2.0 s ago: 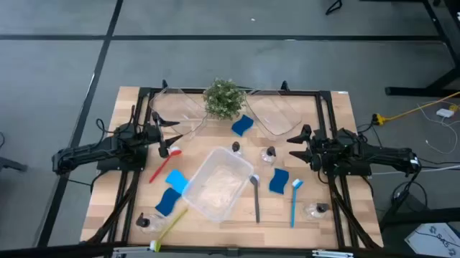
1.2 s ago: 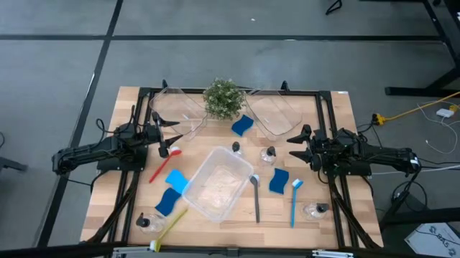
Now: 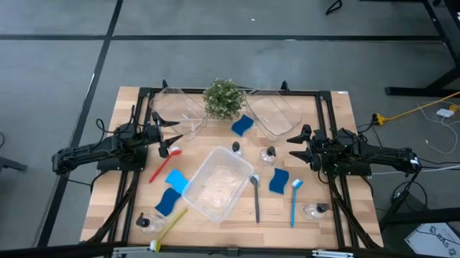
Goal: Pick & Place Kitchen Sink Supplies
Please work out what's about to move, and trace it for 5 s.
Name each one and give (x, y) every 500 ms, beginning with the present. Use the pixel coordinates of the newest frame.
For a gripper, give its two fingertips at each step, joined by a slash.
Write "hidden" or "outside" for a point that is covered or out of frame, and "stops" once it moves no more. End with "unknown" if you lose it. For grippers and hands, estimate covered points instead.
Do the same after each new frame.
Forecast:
robot's right gripper: (289, 153)/(287, 142) (289, 153)/(287, 142) (289, 153)/(287, 142) (289, 153)/(287, 142) (289, 144)/(288, 134) (286, 144)/(286, 133) (277, 148)/(278, 137) (280, 156)/(279, 143) (276, 160)/(275, 147) (268, 161)/(267, 148) (265, 159)/(264, 150)

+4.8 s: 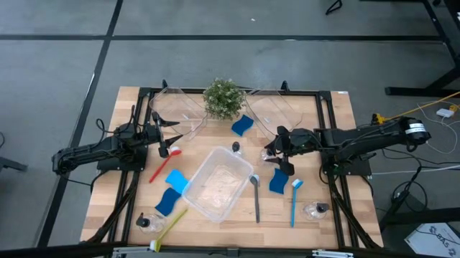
clear soap dispenser with black pump: (267, 156) (267, 157) (268, 155) (269, 155) (268, 161) (253, 170) (240, 173) (231, 175) (221, 180) (212, 184) (213, 183)
robot's right gripper: (265, 160)/(264, 148) (264, 157)/(264, 151) (265, 155)/(265, 148) (268, 149)/(267, 143) (273, 160)/(271, 152) (251, 176)/(248, 167) (239, 174)/(236, 166) (232, 178)/(230, 170) (231, 180)/(229, 173) (234, 179)/(232, 173) (240, 181)/(238, 175)

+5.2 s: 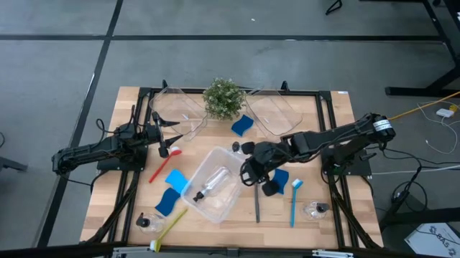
robot's right gripper: (244, 181)/(241, 175) (268, 184)/(265, 178) (292, 192)/(291, 186) (321, 202)/(321, 196) (329, 196)/(331, 191) (333, 201)/(336, 194) (332, 206)/(335, 195) (329, 220)/(329, 207) (321, 217)/(322, 204) (317, 216)/(318, 203) (316, 213)/(317, 205)

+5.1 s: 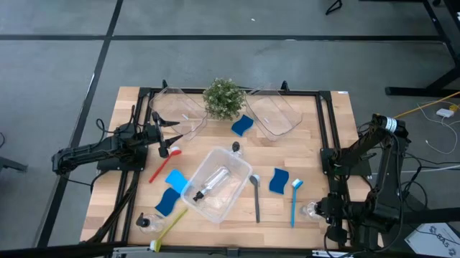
clear soap dispenser with black pump: (312, 211) (293, 198) (275, 186) (257, 175) (239, 166) (235, 168) (235, 166) stops
robot's right gripper: (316, 213)/(317, 205) (316, 204)/(317, 196) (294, 190)/(294, 181) (260, 184)/(260, 174) (243, 171)/(244, 162) (236, 171)/(236, 163) (237, 167)/(236, 159) (237, 168)/(236, 157) (235, 174)/(234, 160) (231, 169)/(232, 154) (240, 159)/(240, 146)

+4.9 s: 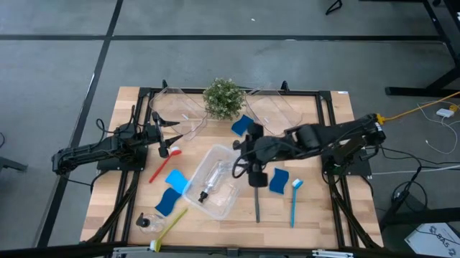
clear soap dispenser with black pump: (238, 166) (238, 166) (238, 166) (238, 166) (237, 167) (236, 168) (237, 167) (237, 167) (236, 168) (231, 175) (222, 187)
robot's right gripper: (236, 163)/(236, 148) (253, 148)/(253, 147) (273, 142)/(273, 142) (273, 147)/(273, 147) (254, 161)/(254, 161) (244, 192)/(244, 192) (254, 199)/(254, 199) (262, 162)/(262, 162) (251, 166)/(251, 166) (242, 180)/(242, 180) (227, 204)/(227, 204)

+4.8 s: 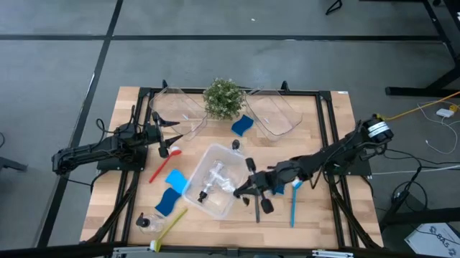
clear soap dispenser with black pump: (212, 180) (213, 178) (214, 176) (214, 176) (214, 176) (214, 176) (214, 176) (214, 176) (215, 169) (214, 164) (213, 163)
clear soap dispenser with black pump: (226, 183) (217, 192) (211, 199) (211, 199) (211, 199) (211, 199) (211, 199) (209, 197) (215, 185) (218, 177) (219, 177)
clear soap dispenser with black pump: (236, 150) (236, 150) (236, 150) (236, 150) (236, 150) (236, 150) (236, 150) (236, 150) (239, 146) (240, 142) (240, 141)
translucent plastic tub: (216, 181) (215, 181) (215, 180) (215, 180) (215, 180) (215, 180) (215, 180) (214, 180) (215, 172) (216, 166) (216, 166)
robot's right gripper: (234, 193)/(234, 193) (224, 215)/(224, 215) (227, 203)/(227, 203) (252, 217)/(251, 217) (243, 224)/(238, 216) (223, 212)/(220, 197) (223, 214)/(221, 207) (222, 206)/(221, 205) (225, 180)/(225, 178) (226, 166)/(226, 164) (230, 164)/(230, 160)

